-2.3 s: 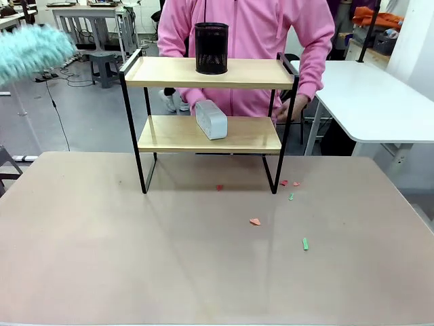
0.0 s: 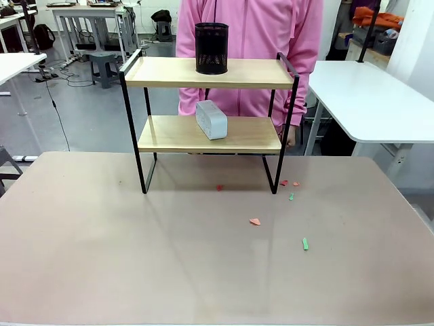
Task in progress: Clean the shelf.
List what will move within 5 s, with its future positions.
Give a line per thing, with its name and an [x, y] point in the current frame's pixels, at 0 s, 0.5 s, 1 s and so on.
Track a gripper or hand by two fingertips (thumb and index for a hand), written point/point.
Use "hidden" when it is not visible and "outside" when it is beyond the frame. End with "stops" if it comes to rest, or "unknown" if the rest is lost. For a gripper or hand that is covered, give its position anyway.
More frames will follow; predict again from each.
turquoise microfiber duster: hidden [128, 122] [115, 168] [125, 184] [136, 198] [149, 206] [160, 213] [160, 217] stops
robot's left gripper: outside outside/[4, 139] outside outside outside outside [17, 195]/[21, 201] [12, 201]/[18, 206] [8, 198]/[14, 203] [10, 198]/[16, 203] outside/[33, 205]
robot's right gripper: outside [430, 145]/outside [395, 155]/[433, 114] [283, 180]/[299, 145] [268, 184]/[284, 146] [250, 207]/[261, 175] [245, 238]/[254, 214] [243, 242]/[249, 224] [245, 245]/[248, 236] [245, 246]/[247, 241] [245, 245]/[247, 240]

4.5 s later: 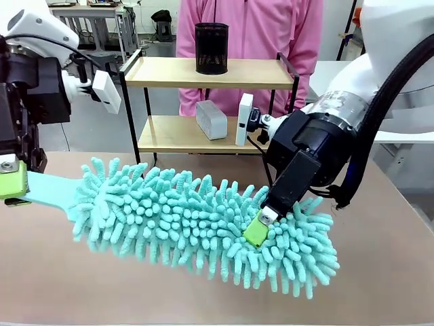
turquoise microfiber duster: [160, 217] [162, 218] [168, 216] [195, 196] [255, 157] [350, 104] [398, 95] [383, 128] [381, 126] [379, 125] [375, 122]
hand on the right: outside outside outside outside [284, 140]/[287, 150] [287, 144]/[288, 151] [304, 139]/[302, 145] [345, 112]/[334, 120] [365, 84]/[350, 97] [347, 85]/[340, 93] [341, 83]/[336, 91]
robot's left gripper: [10, 198]/[16, 203] outside/[33, 205] [22, 162]/[41, 191] [21, 124]/[18, 158] [40, 135]/[25, 164] [48, 144]/[32, 171] stops
robot's right gripper: [245, 246]/[247, 241] [245, 245]/[247, 240] [248, 243]/[250, 238] [266, 237]/[268, 231] [333, 172]/[341, 166] [429, 67]/outside [411, 132]/[416, 125] [397, 147]/[401, 140] [393, 146]/[397, 140] [388, 159]/[410, 127] [384, 160]/[409, 124]

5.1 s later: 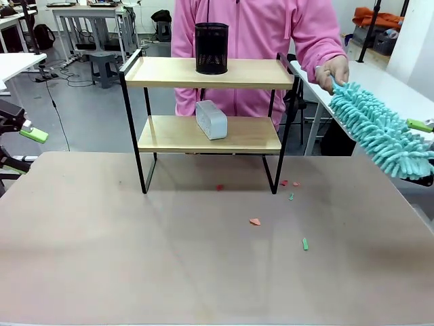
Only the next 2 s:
turquoise microfiber duster: [374, 122] [342, 72] [281, 16] [262, 14] [257, 15]
hand on the right: [341, 83]/[336, 91] [311, 63]/[309, 73] [269, 45]/[266, 52] [254, 41]/[250, 47] [249, 43]/[245, 50]
robot's left gripper: [46, 142]/[30, 169] [46, 142]/[30, 169] [80, 124]/[79, 162] [86, 120]/[87, 159] [84, 119]/[85, 158]
robot's right gripper: [383, 157]/[406, 124] [377, 146]/[406, 105] [320, 161]/[333, 118] [323, 158]/[338, 115] [324, 157]/[339, 114]

